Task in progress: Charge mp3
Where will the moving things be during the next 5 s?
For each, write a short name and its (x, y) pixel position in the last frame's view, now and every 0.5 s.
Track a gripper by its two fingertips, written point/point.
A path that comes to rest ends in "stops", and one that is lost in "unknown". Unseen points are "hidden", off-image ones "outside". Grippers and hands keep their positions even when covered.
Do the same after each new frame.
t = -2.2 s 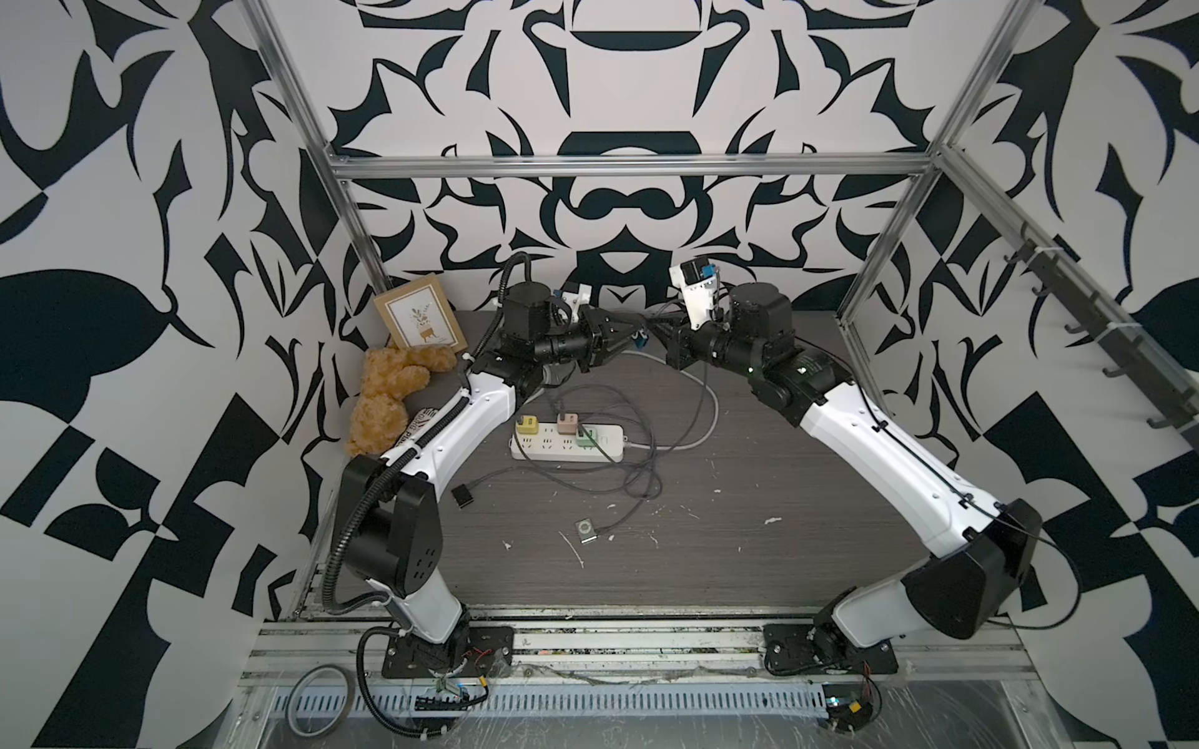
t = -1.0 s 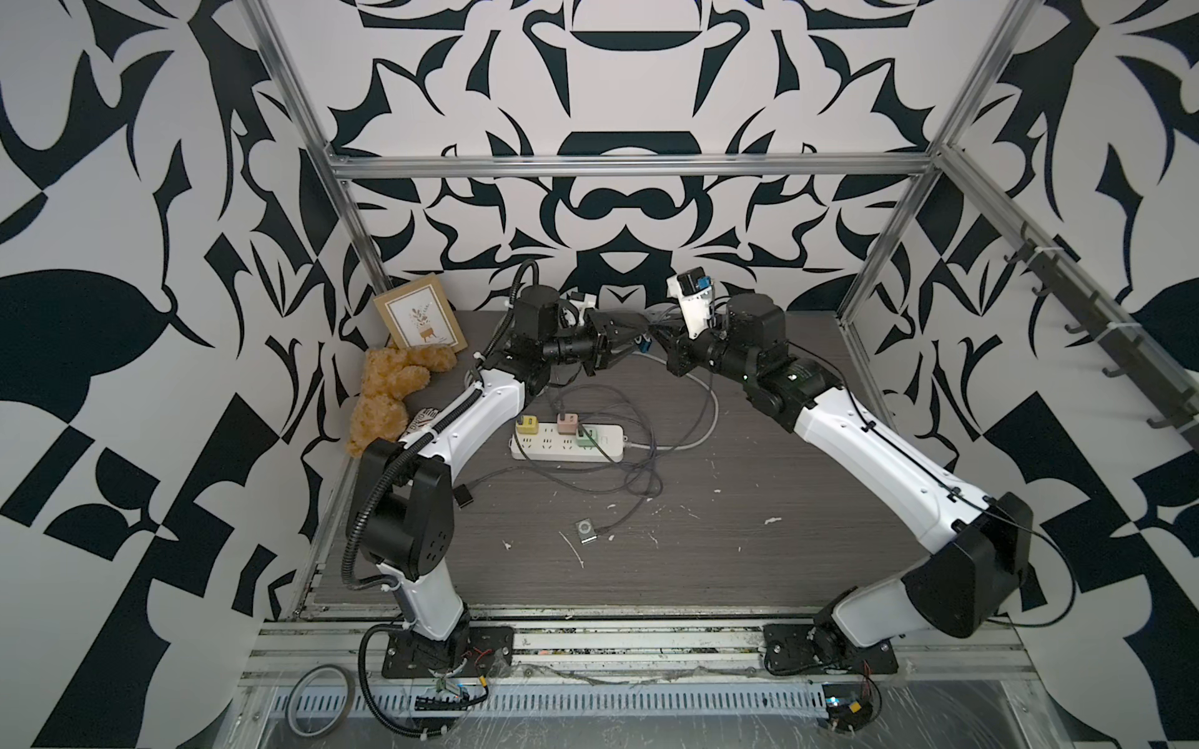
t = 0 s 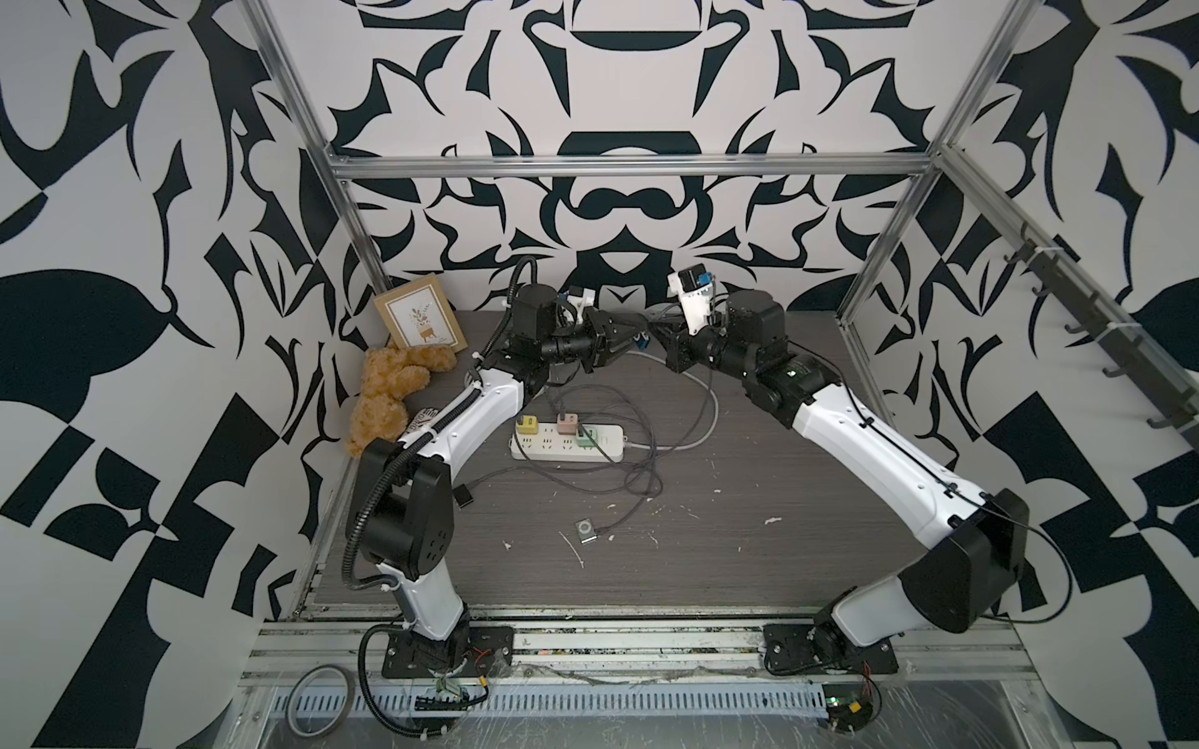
robot's right gripper: (646, 331)/(647, 330) (642, 336)/(643, 335) (642, 322)/(644, 322) (644, 322)/(645, 322) (663, 309)/(664, 308) stops

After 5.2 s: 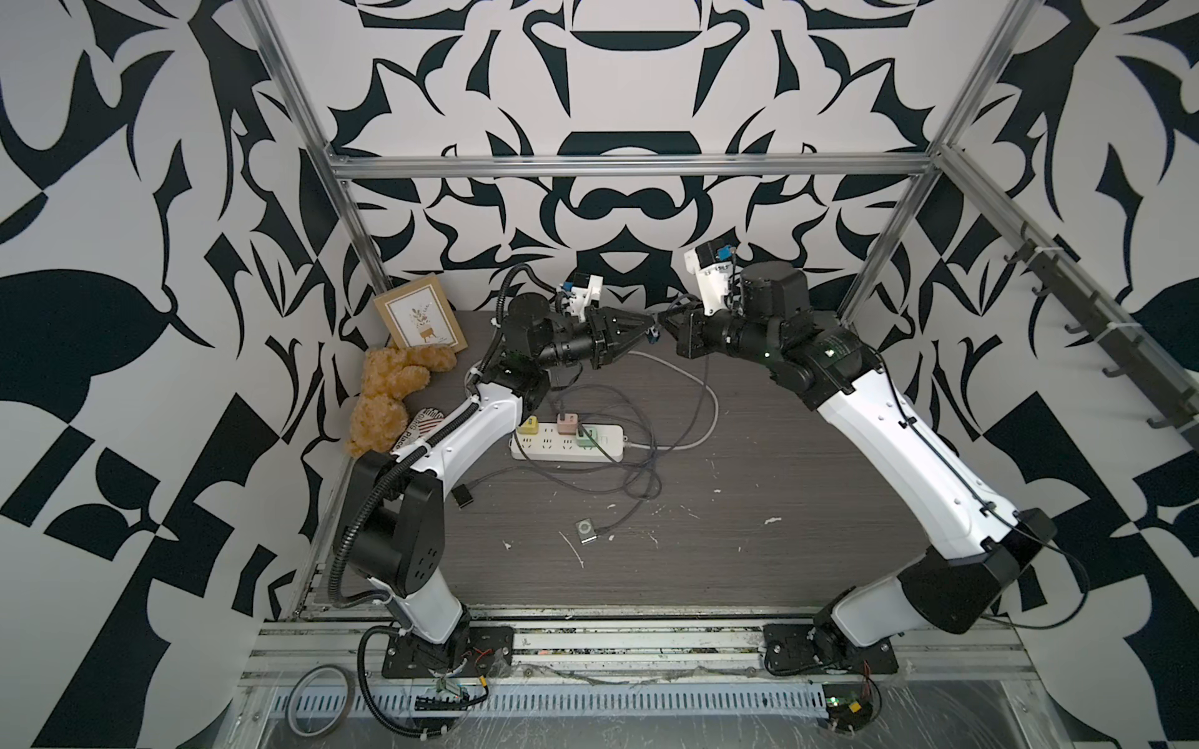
blue mp3 player: (652, 333) (650, 331) (650, 331) (644, 330) (641, 332) (643, 342) (657, 376) (671, 409) (675, 433) (661, 425) (661, 425)
robot's left gripper: (651, 330)/(654, 322) (649, 328)/(652, 320) (647, 327)/(650, 318) (644, 325)/(647, 316) (640, 328)/(644, 319) (642, 331)/(646, 322) (651, 377)/(658, 368) (667, 419)/(677, 413) (655, 424)/(685, 409) (475, 376)/(514, 350) (432, 437)/(475, 421)
robot's right gripper: (659, 315)/(660, 315) (653, 317)/(655, 316) (654, 322)/(656, 321) (650, 319)/(651, 318) (646, 323)/(647, 323) (651, 323)/(652, 322) (694, 364)/(708, 371) (717, 356)/(739, 376) (722, 361)/(745, 381) (761, 390)/(796, 405) (772, 414)/(817, 420)

